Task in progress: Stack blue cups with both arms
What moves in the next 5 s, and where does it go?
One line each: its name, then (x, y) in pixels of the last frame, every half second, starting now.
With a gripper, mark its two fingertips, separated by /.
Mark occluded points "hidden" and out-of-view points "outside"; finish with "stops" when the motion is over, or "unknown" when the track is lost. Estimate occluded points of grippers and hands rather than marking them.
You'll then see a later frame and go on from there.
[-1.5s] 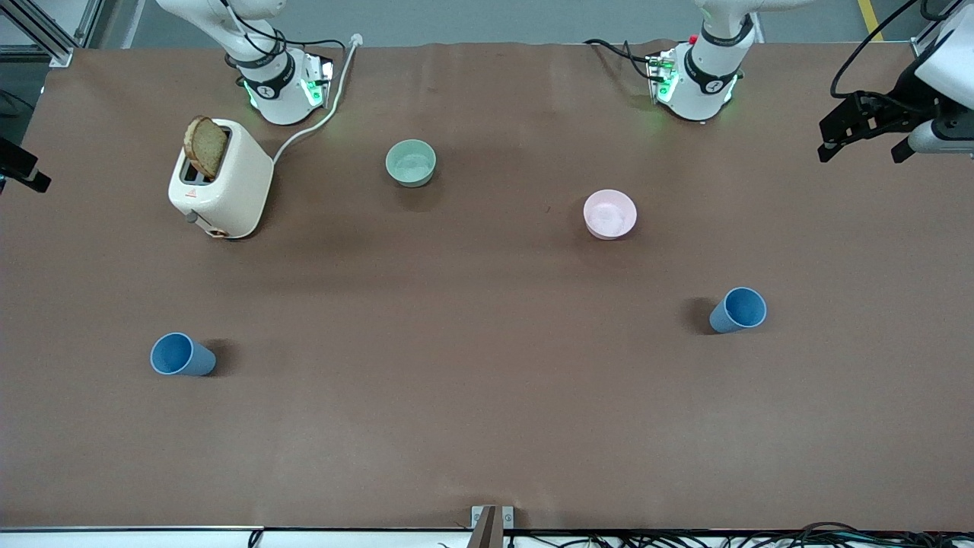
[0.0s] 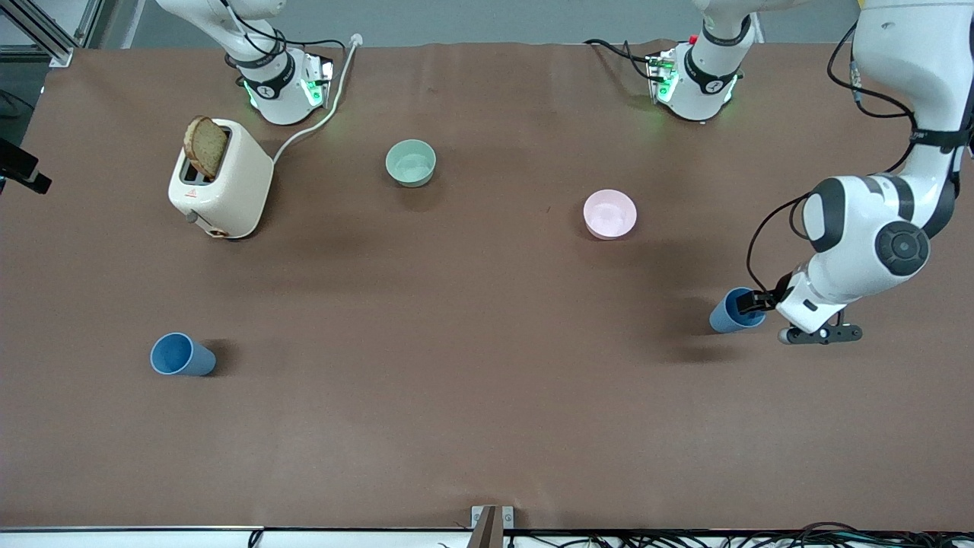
blue cup: (738, 311) (738, 311) (723, 308) (649, 290) (546, 271) (496, 283) stops
blue cup: (183, 355) (183, 355) (183, 355) (183, 355) (183, 355) (183, 355) (214, 352) (315, 321) (413, 288) (457, 272) (501, 256)
robot's left gripper: (740, 310)/(782, 308) (745, 316)/(762, 315) (751, 316)/(753, 316) (663, 291)/(665, 291) (560, 269)/(562, 269) (513, 281)/(515, 280) (498, 286)/(518, 282) (542, 305)/(589, 294) (699, 242)/(764, 229) (753, 188)/(820, 179) (824, 182)/(892, 180)
robot's right gripper: outside/(47, 189) (49, 262)/(106, 269) (102, 331)/(151, 331) (120, 353)/(165, 352) (139, 356)/(179, 356) (159, 359)/(167, 359) (166, 362)/(168, 362) (300, 325)/(302, 325) (439, 258)/(441, 258) (475, 248)/(476, 248) (481, 255)/(482, 256)

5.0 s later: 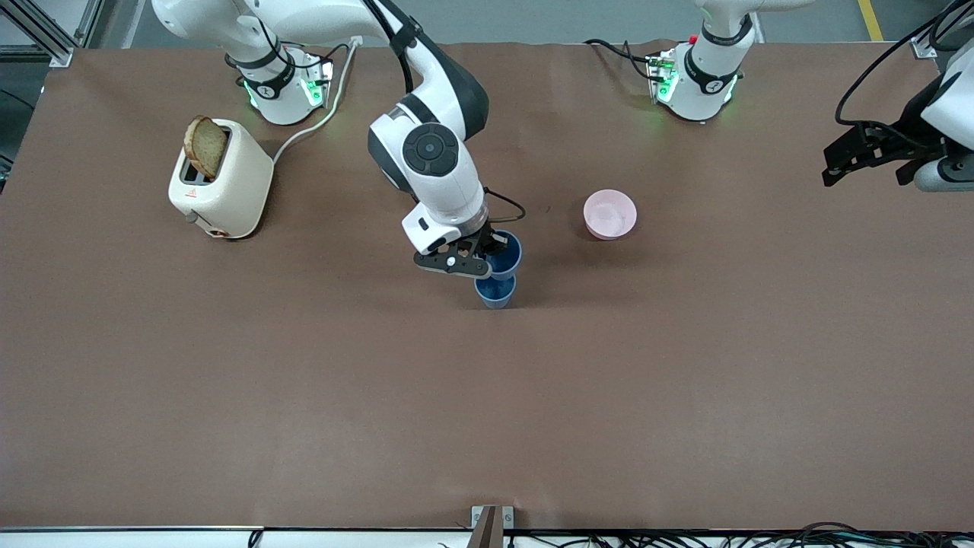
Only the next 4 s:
blue cup: (501, 256) (502, 261) (498, 265) (499, 271) (493, 282) stops
robot's left gripper: (824, 182)/(892, 180) (797, 177)/(864, 178) (807, 180)/(874, 180) (807, 181)/(874, 181) (808, 181)/(875, 181) (809, 181)/(876, 181) stops
robot's right gripper: (481, 255)/(482, 256) (482, 260)/(484, 260) (478, 265)/(479, 265) (479, 269)/(483, 269) (476, 270)/(492, 273) (344, 280)/(387, 292) (145, 259)/(199, 273) outside/(49, 207) outside/(35, 179)

